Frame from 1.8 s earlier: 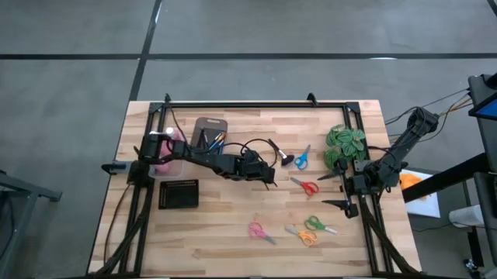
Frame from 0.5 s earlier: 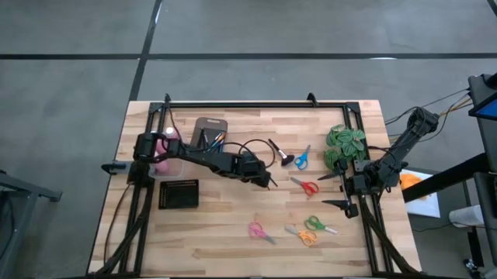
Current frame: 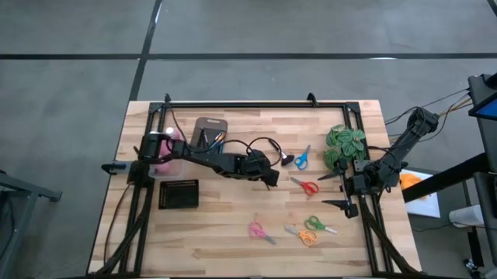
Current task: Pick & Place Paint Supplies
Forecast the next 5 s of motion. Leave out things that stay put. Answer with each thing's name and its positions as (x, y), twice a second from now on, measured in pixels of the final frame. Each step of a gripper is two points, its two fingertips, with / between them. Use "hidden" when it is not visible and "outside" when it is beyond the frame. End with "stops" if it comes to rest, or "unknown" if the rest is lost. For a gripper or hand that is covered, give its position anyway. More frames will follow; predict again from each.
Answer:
long paintbrush with tan bristles: (259, 174) (259, 174) (255, 176) (252, 177) (250, 176) (248, 174) (247, 174) (247, 174) (246, 172) (242, 168) (238, 163)
robot's left gripper: (265, 171)/(270, 173) (264, 173)/(268, 175) (258, 178)/(263, 180) (249, 184)/(253, 186) (246, 179)/(250, 182) (243, 177)/(246, 181) (243, 178)/(246, 183) (243, 179)/(244, 180) (244, 179)/(244, 179) (243, 178)/(243, 178) (243, 167)/(243, 167)

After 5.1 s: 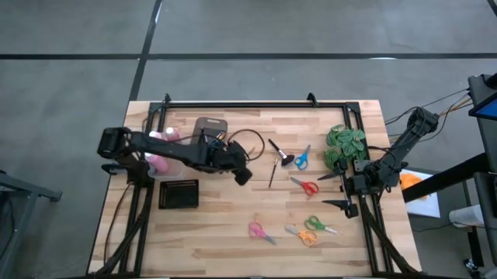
long paintbrush with tan bristles: (238, 162) (226, 157) (215, 151) (208, 148) stops
robot's left gripper: (242, 161)/(242, 161) (218, 136)/(218, 136) (210, 137)/(210, 137) (208, 144)/(208, 144) (208, 144)/(209, 144) (209, 144)/(213, 145) (225, 138)/(229, 140) (240, 149)/(240, 153) (231, 151)/(230, 157) stops

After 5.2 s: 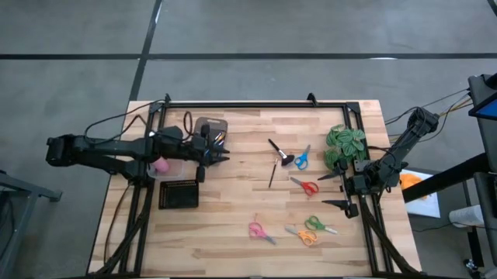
robot's right gripper: (322, 201)/(318, 180) (322, 201)/(318, 180) (322, 201)/(318, 180) (329, 191)/(322, 172) (320, 163)/(322, 150) (312, 169)/(314, 153) (295, 147)/(308, 138) (270, 148)/(282, 137) (274, 148)/(286, 138) (272, 152)/(284, 143) (274, 154)/(285, 146)

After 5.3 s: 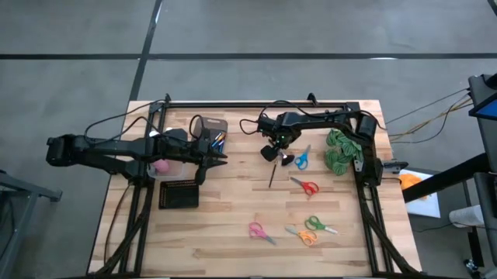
large black fluffy brush: (281, 153) (281, 152) (282, 152) (282, 152) (281, 151) (276, 151) (259, 159) (246, 169) (238, 175) stops
robot's right gripper: (274, 154)/(284, 146) (276, 151)/(280, 148) (277, 150)/(278, 149) (277, 150)/(278, 149) (277, 150)/(278, 149) (274, 145)/(275, 144) (255, 156)/(256, 155) (241, 168)/(242, 166) (232, 175)/(233, 173) stops

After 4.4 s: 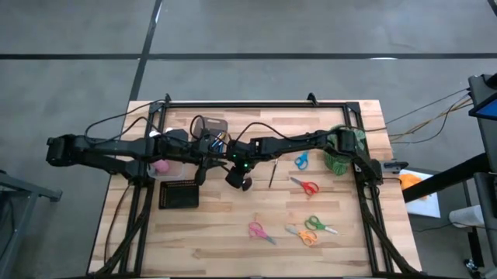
robot's right gripper: (233, 176)/(234, 175) (232, 175)/(233, 174) (232, 175)/(233, 174) (231, 177)/(234, 172) (230, 177)/(235, 170) (238, 167)/(242, 159) (266, 161)/(268, 152) (275, 157)/(277, 149) stops

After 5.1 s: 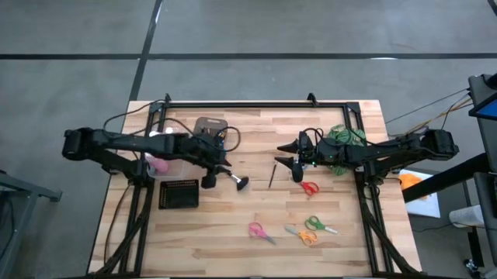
robot's left gripper: (230, 166)/(229, 171) (238, 171)/(237, 176) (240, 172)/(239, 176) (240, 171)/(240, 176) (240, 171)/(240, 176) (240, 170)/(239, 178) (236, 171)/(234, 181) (238, 173)/(236, 183) (237, 172)/(234, 182) (235, 175)/(235, 178) (235, 176)/(235, 177)

